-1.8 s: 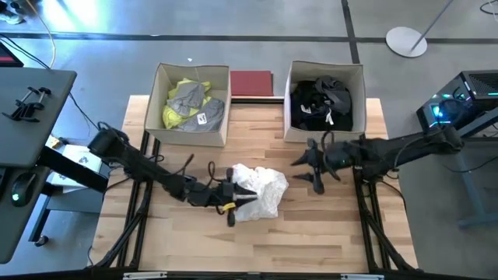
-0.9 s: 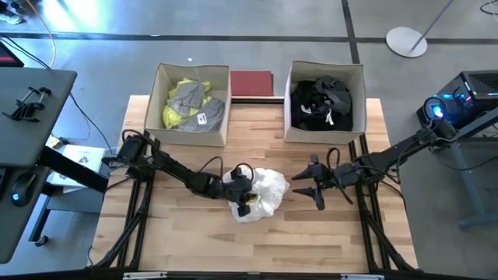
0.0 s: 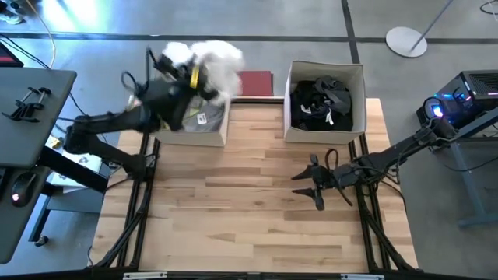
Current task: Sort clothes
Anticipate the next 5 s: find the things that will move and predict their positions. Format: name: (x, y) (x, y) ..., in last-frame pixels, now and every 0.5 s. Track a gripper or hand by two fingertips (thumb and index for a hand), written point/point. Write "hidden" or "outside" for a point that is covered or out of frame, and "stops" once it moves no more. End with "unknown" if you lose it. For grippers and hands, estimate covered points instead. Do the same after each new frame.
white garment: (209, 68) (184, 107) (187, 106) (188, 105) (189, 104) (191, 113) (194, 125) (195, 121) stops
beige fabric bin: (189, 105) (189, 105) (189, 105) (189, 105) (189, 105) (191, 115) (195, 127) (195, 122) stops
robot's left gripper: (200, 55)/(200, 55) (195, 103)/(196, 103) (202, 111)/(205, 114) (200, 90)/(208, 96) (200, 130)/(201, 137) (202, 144)/(202, 144) (211, 150)/(211, 150) (215, 140)/(215, 144) (227, 140)/(230, 147) (214, 165)/(218, 172) (198, 177)/(202, 184)
robot's right gripper: (292, 190)/(291, 180) (290, 193)/(289, 182) (289, 193)/(289, 182) (293, 183)/(294, 173) (301, 177)/(302, 166) (301, 177)/(302, 167) (301, 177)/(302, 167) (302, 178)/(303, 167) (317, 145)/(320, 134) (316, 143)/(318, 136) (302, 166)/(302, 165)

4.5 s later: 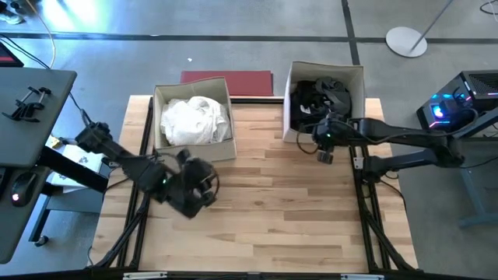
beige fabric bin: (324, 103) (320, 109) (315, 116) (310, 122) (311, 121) stops
robot's left gripper: (214, 165)/(218, 172) (198, 177)/(202, 184) (201, 158)/(206, 164) (185, 144)/(190, 150) (170, 142)/(176, 147) (192, 145)/(198, 151) (189, 152)/(193, 160) (201, 172)/(203, 177) (207, 162)/(207, 163) (195, 174)/(195, 174) (202, 165)/(202, 165)
robot's right gripper: (316, 143)/(318, 136) (302, 166)/(302, 165) (298, 146)/(298, 146) (304, 153)/(304, 143) (319, 177)/(319, 167) (329, 160)/(332, 151) (322, 173)/(325, 163) (315, 195)/(313, 186) (325, 165)/(324, 158) (320, 175)/(318, 168) (321, 175)/(319, 168)

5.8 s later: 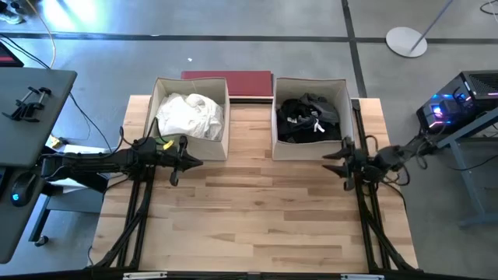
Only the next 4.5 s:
human hand: outside outside outside outside outside outside outside (36, 217)/(23, 200) (34, 201)/(23, 184) (32, 188)/(23, 173)
robot's right gripper: (322, 166)/(321, 158) (320, 166)/(319, 161) (314, 167)/(313, 164) stops

